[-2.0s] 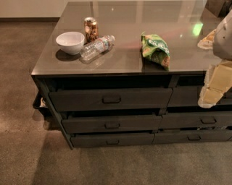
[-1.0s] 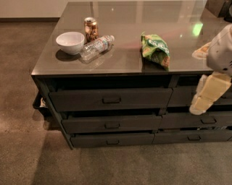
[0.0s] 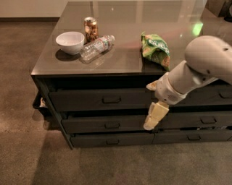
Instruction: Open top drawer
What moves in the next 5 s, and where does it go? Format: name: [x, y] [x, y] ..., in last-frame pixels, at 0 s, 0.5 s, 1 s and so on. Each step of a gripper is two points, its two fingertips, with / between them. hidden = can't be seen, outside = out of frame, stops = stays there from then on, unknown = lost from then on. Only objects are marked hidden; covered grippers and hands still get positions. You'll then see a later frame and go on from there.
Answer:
robot gripper: [147, 128]/[147, 87] [141, 128]/[141, 88] [135, 125]/[137, 87] [129, 121]/[133, 83] [122, 115]/[128, 79] [119, 114]/[127, 80] [117, 113]/[125, 82] [116, 115]/[125, 83] [115, 117]/[127, 86] [114, 119]/[127, 88] [111, 119]/[124, 87]

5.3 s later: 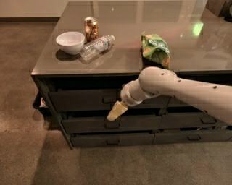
dark grey drawer: [111, 99] [111, 99] [111, 99] [111, 99] [111, 99] [111, 99] [111, 100] [111, 102] [111, 106] stops
robot gripper: [109, 119]/[123, 86] [108, 118]/[120, 85] [105, 118]/[117, 85] [105, 111]/[114, 87] [108, 100]/[112, 87] [108, 100]/[112, 87] [108, 99]/[112, 88] [109, 101]/[111, 92] [108, 104]/[110, 96] [109, 103]/[110, 97] [109, 116]/[116, 95]

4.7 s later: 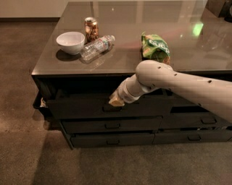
robot gripper: [110, 103]/[110, 98] [110, 121]/[117, 95] [112, 135]/[122, 97] [111, 133]/[122, 94] [109, 130]/[121, 91] [104, 128]/[114, 90] [100, 127]/[110, 90] [99, 123]/[107, 93] [99, 121]/[106, 94] [100, 120]/[106, 94] [100, 117]/[105, 97]

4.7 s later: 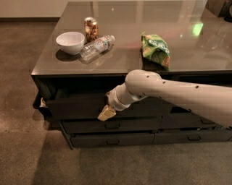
dark grey drawer: [111, 104] [111, 106] [111, 108] [111, 109] stops
robot gripper: [100, 119]/[106, 94] [101, 117]/[105, 98] [101, 117]/[104, 101] [102, 118]/[104, 103] [104, 118]/[107, 103] [106, 121]/[111, 102] [108, 127]/[117, 97] [108, 130]/[119, 91] [107, 127]/[118, 93] [107, 123]/[117, 97] [110, 121]/[116, 103]

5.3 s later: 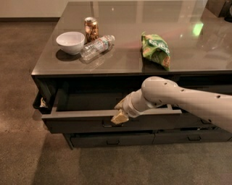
dark grey drawer: [111, 112] [111, 113] [112, 115] [112, 122] [112, 123] stops
robot gripper: [112, 121]/[115, 108] [115, 126]/[118, 110] [117, 131]/[121, 112] [124, 145]/[128, 107] [128, 148]/[131, 106] [132, 148]/[135, 105] [135, 146]/[138, 102] [132, 130]/[134, 102] [128, 113]/[129, 107] [125, 111]/[126, 108] [124, 115]/[125, 112]

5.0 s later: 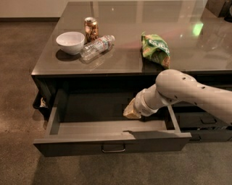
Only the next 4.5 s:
dark grey drawer: [112, 124] [112, 124] [112, 124] [112, 125] [113, 128] stops
robot gripper: [124, 115]/[125, 112] [124, 117]/[125, 114] [124, 119]/[125, 115] [124, 129]/[127, 109] [125, 138]/[133, 101] [126, 138]/[134, 102] [129, 140]/[135, 104] [128, 139]/[135, 103] [127, 137]/[135, 100] [127, 136]/[135, 98]

